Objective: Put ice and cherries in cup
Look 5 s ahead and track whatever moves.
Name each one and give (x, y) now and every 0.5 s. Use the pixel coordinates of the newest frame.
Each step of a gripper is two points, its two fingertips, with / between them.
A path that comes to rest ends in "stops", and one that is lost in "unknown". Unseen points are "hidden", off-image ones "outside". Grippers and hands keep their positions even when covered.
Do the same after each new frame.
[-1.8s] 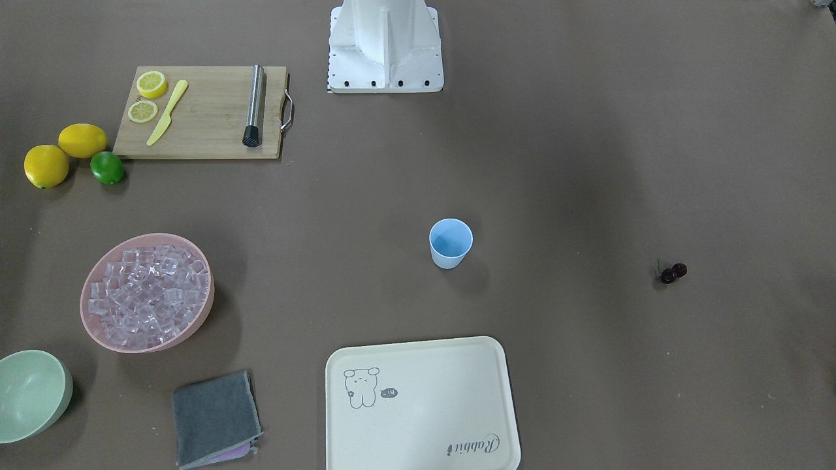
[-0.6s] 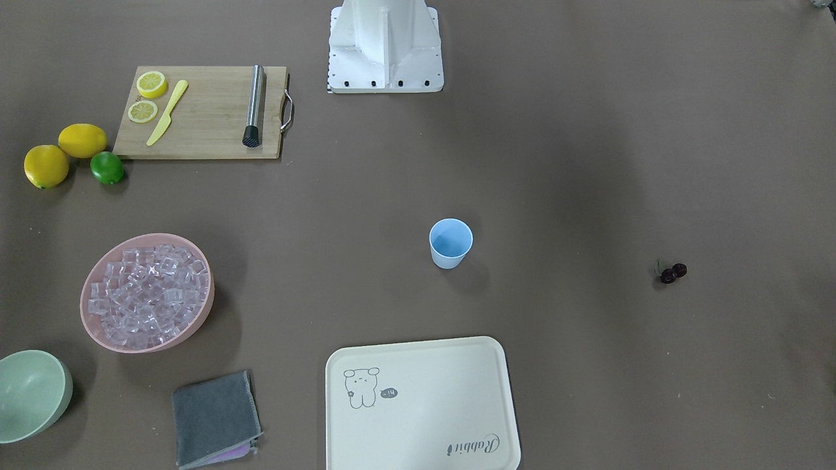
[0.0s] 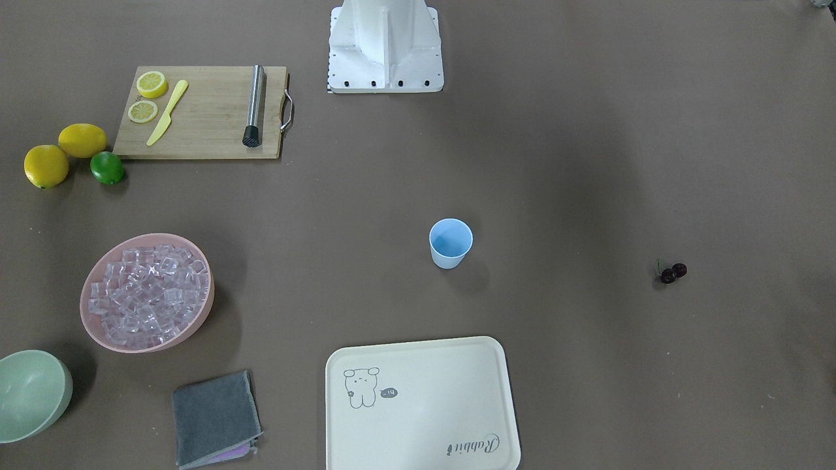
clear ice cube: (165, 265) (165, 265) (165, 265) (165, 265) (164, 265) (164, 266) (163, 266) (189, 261) (218, 255) (275, 249) (346, 241)
robot's left gripper: outside outside outside outside outside outside outside outside outside outside/(795, 209) (823, 243)/(772, 225)
robot's right gripper: outside (83, 257)/(18, 268) (155, 264)/(101, 273) (183, 264)/(133, 269) (187, 260)/(139, 264) (180, 265)/(148, 268) (175, 267)/(153, 269) (167, 267)/(155, 268) (197, 262)/(183, 264) (328, 235)/(314, 236) (426, 234)/(413, 235)

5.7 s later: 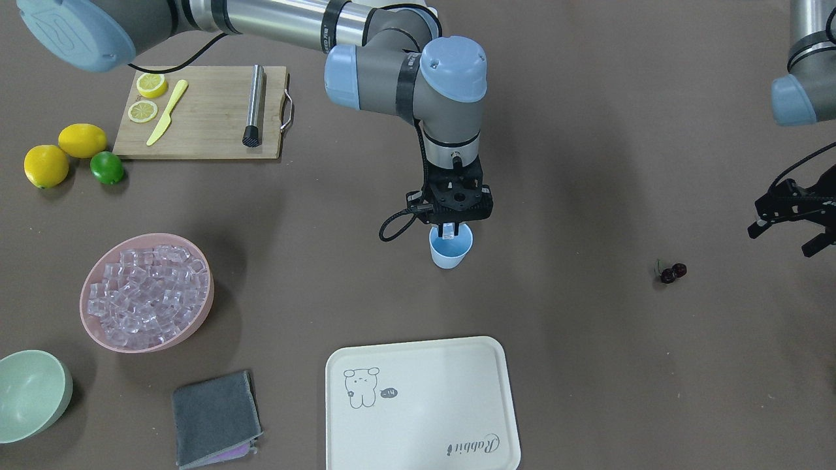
clear ice cube: (172, 296) (172, 296) (172, 296) (172, 296) (172, 296) (172, 296) (172, 296) (173, 296) (174, 294) (190, 288) (232, 277)
robot's left gripper: (803, 252)/(753, 235) (803, 251)/(752, 234) (803, 251)/(753, 233) (801, 245)/(752, 228) (797, 244)/(749, 227) (794, 244)/(746, 227) (791, 244)/(743, 227) stops
robot's right gripper: (454, 234)/(442, 235) (461, 233)/(437, 236) (383, 256)/(325, 264) (213, 268)/(154, 285) (171, 275)/(113, 297) (177, 289)/(122, 313) (184, 290)/(131, 313) (188, 289)/(138, 311) (174, 298)/(158, 305) stops

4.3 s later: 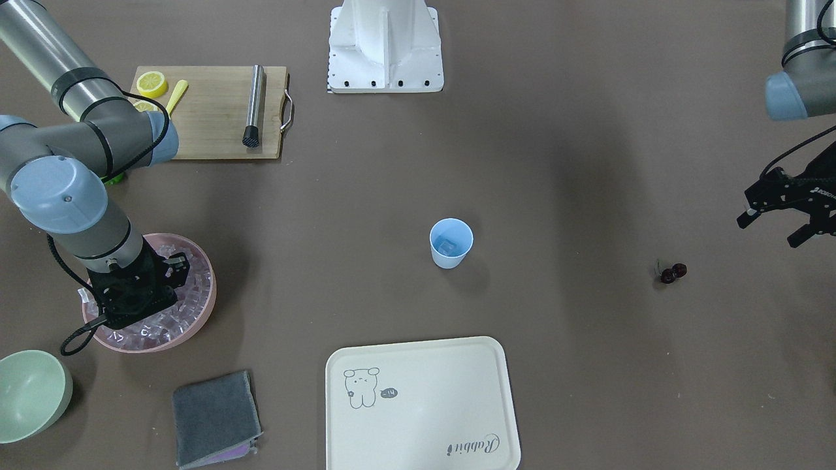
clear ice cube: (175, 292) (217, 281) (258, 270) (313, 256) (416, 230) (442, 228) (451, 233) (450, 245) stops
robot's right gripper: (174, 298)/(159, 305) (173, 297)/(158, 304) (202, 283)/(186, 290) (323, 255)/(308, 259) (427, 233)/(412, 236) (456, 233)/(442, 236) (462, 232)/(443, 236) (456, 231)/(404, 239) (278, 257)/(218, 254) (133, 272)/(83, 268) (106, 277)/(59, 273)

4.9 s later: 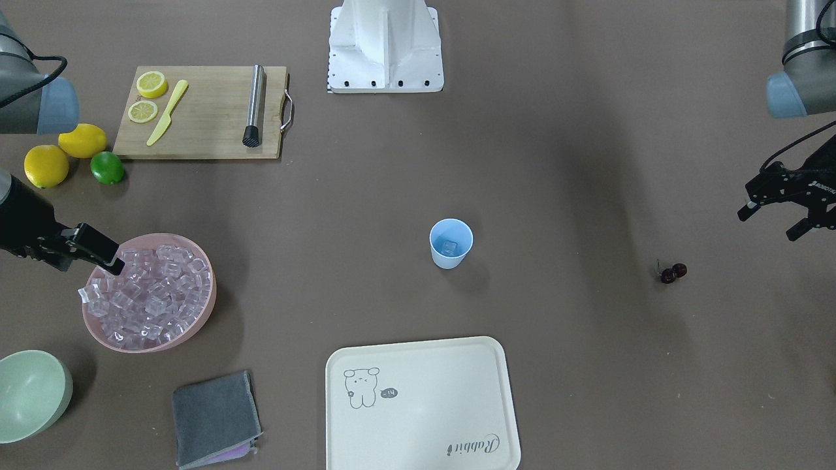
robot's right gripper: (110, 275)/(63, 271) (100, 284)/(52, 279) (102, 286)/(53, 284) (110, 291)/(63, 291) (108, 300)/(71, 302) (110, 298)/(74, 301) (110, 298)/(78, 300) (108, 296)/(84, 298) (106, 296)/(86, 297) (103, 295)/(90, 296) (97, 288)/(86, 289)

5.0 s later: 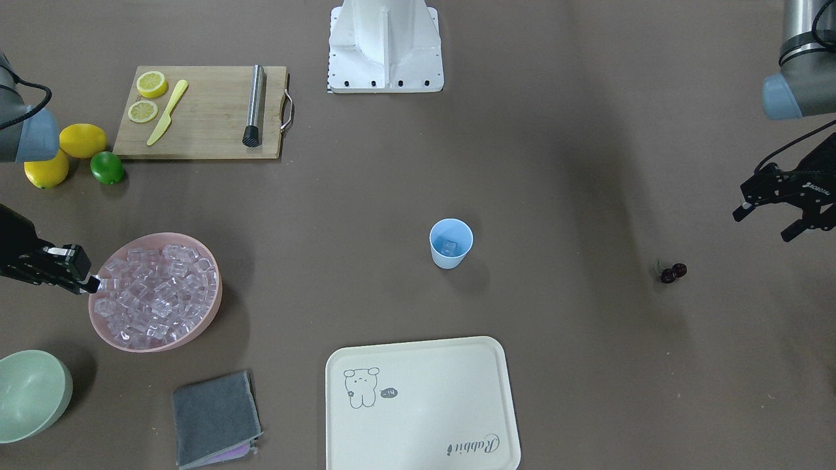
clear ice cube: (94, 283) (158, 263) (223, 244) (296, 238) (368, 232) (441, 226) (447, 228) (451, 234) (454, 240) (457, 246) (457, 247)
robot's left gripper: (783, 237)/(737, 219) (781, 240)/(736, 221) (778, 244)/(732, 225) (776, 252)/(731, 233) (775, 251)/(730, 233) (774, 251)/(729, 233) (775, 250)/(730, 231) (774, 250)/(730, 231) (759, 254)/(715, 235) (708, 269)/(665, 256) (703, 276)/(660, 266)
robot's right gripper: (97, 288)/(86, 289) (149, 264)/(136, 265) (317, 227)/(303, 226) (432, 218)/(418, 217) (446, 227)/(433, 226) (448, 232)/(435, 230) (454, 237)/(441, 236) (461, 241)/(448, 240) (472, 242)/(437, 241) (382, 254)/(323, 254) (95, 272)/(27, 285)

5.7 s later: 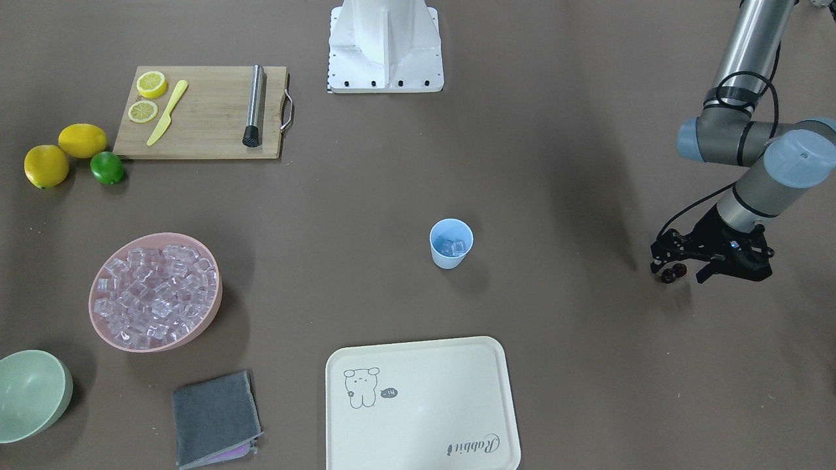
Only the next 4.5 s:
pair of dark cherries: (673, 273) (670, 274) (657, 277) (624, 273) (523, 244) (469, 231) (454, 231) (449, 236) (446, 241) (444, 244)
robot's left gripper: (697, 278)/(655, 269) (683, 278)/(654, 272) (671, 278)/(661, 276) (632, 274)/(620, 271) (514, 239)/(502, 236) (467, 232)/(455, 229) (459, 230)/(447, 227) (458, 231)/(447, 228) (457, 231)/(445, 228) (505, 239)/(457, 228)

